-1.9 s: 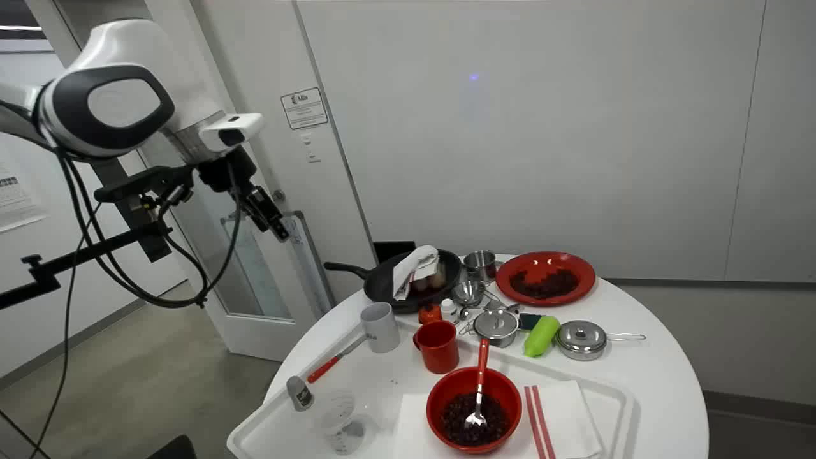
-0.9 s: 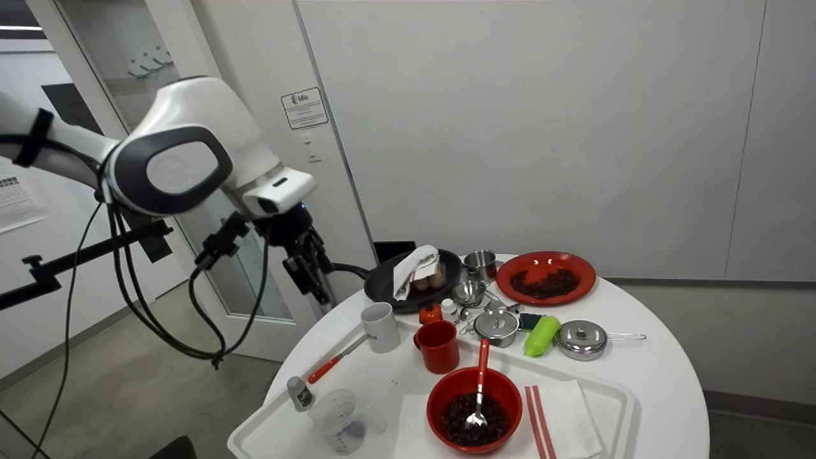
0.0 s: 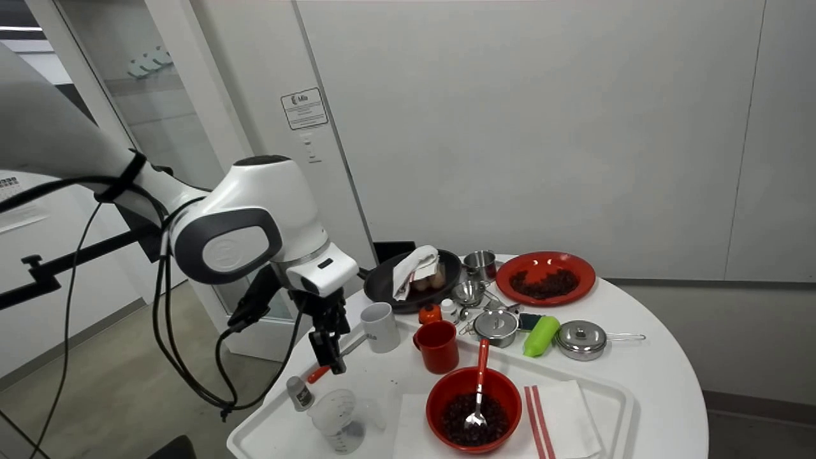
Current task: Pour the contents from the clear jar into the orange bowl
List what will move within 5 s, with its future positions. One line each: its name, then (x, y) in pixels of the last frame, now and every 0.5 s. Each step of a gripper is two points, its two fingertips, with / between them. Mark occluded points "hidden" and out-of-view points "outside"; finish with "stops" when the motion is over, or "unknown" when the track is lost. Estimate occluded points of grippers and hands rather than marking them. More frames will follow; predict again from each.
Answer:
clear plastic measuring jar: (342, 421) (342, 421) (342, 421) (342, 421) (342, 421) (342, 422) (340, 407) (329, 360) (335, 333) (346, 335) (363, 336)
gripper: (341, 371)/(346, 334) (348, 398)/(352, 359) (351, 418)/(353, 379) (368, 431)/(369, 393) (373, 427)/(376, 391) (365, 425)/(370, 396) (364, 408)/(366, 397) (352, 354)/(353, 344) (359, 317)/(358, 309) (371, 318)/(370, 310) (382, 327)/(380, 319)

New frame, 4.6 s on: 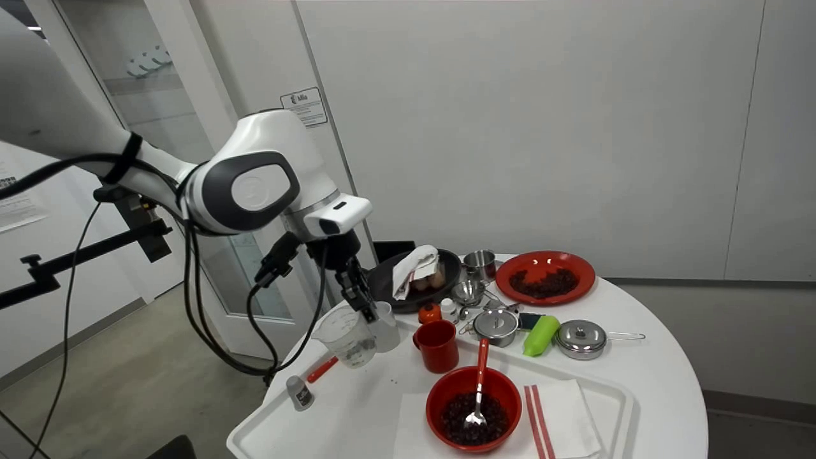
clear plastic measuring jar: (348, 337) (367, 336) (390, 336) (443, 340) (495, 334) (502, 330) (488, 333) (485, 328) (483, 318) (483, 303) (482, 284)
gripper: (375, 322)/(374, 314) (382, 327)/(381, 320) (413, 325)/(411, 317) (471, 327)/(470, 319) (515, 310)/(514, 302) (506, 298)/(509, 292) (479, 297)/(485, 292) (472, 290)/(480, 285) (465, 281)/(474, 276) (457, 266)/(468, 262) (452, 248)/(466, 244)

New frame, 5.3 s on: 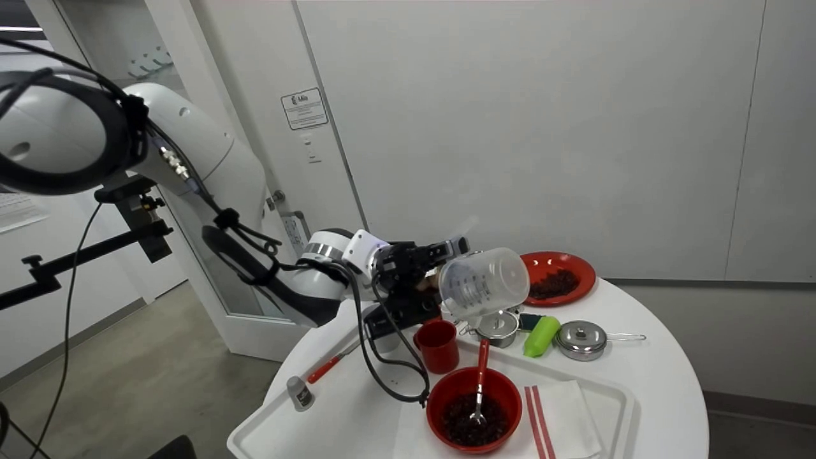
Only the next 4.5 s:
clear plastic measuring jar: (482, 280) (494, 324) (496, 357) (456, 329) (417, 313) (380, 333) (350, 371) (336, 398) (347, 403) (356, 400)
gripper: (452, 245)/(466, 242) (476, 285)/(487, 282) (492, 320)/(499, 317) (462, 286)/(466, 282) (431, 287)/(433, 281) (402, 317)/(402, 309) (365, 365)/(365, 356) (368, 396)/(369, 387) (376, 399)/(377, 390) (385, 397)/(386, 387)

